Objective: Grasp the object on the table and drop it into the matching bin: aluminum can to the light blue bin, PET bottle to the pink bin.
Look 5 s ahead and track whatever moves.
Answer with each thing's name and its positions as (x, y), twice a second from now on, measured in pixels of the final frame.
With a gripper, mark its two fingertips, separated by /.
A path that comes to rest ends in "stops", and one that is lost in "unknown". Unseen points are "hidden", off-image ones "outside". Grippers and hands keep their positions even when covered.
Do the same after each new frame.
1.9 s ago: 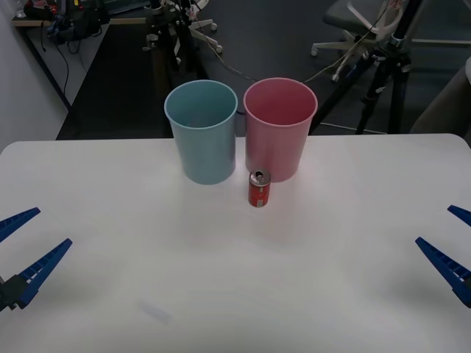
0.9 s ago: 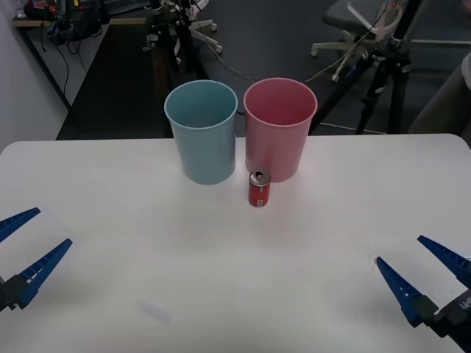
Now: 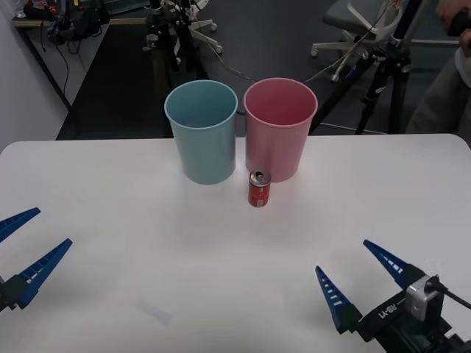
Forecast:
robot's right gripper: (322, 269)/(365, 245) (291, 260)/(331, 236) (273, 241)/(311, 221) (256, 226)/(294, 208) (247, 215)/(283, 197) (242, 205)/(277, 188) (241, 194)/(276, 178) (239, 192)/(274, 176) (236, 191)/(271, 176) (244, 188)/(260, 180) (250, 185)/(252, 184)

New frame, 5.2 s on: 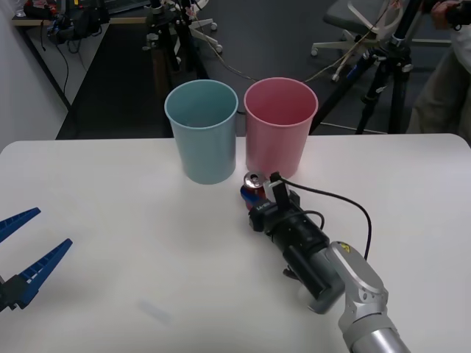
red aluminum can: (255, 191) (261, 185) (265, 188) (262, 153) (249, 108) (232, 83) (215, 72) (206, 68) (203, 75) (195, 97) hidden
robot's right gripper: (249, 184)/(251, 183) (255, 178)/(257, 177) (258, 177)/(260, 176) (256, 144)/(258, 142) (240, 95)/(243, 93) (221, 53)/(224, 52) (203, 47)/(205, 46) (200, 61)/(202, 60) (195, 64)/(207, 59) (179, 70)/(223, 54) (182, 66)/(226, 52)

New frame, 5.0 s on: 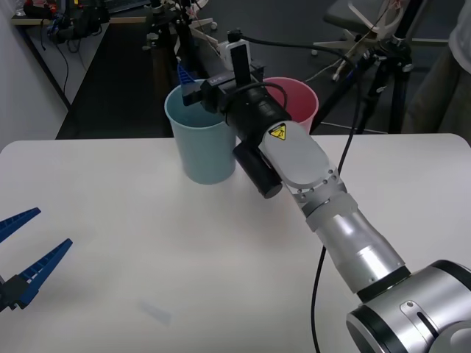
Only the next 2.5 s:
robot's right gripper: (182, 66)/(226, 52) (197, 70)/(242, 53) (251, 118)/(294, 92) (327, 174)/(363, 137) (382, 219)/(411, 176) (414, 243)/(442, 201)

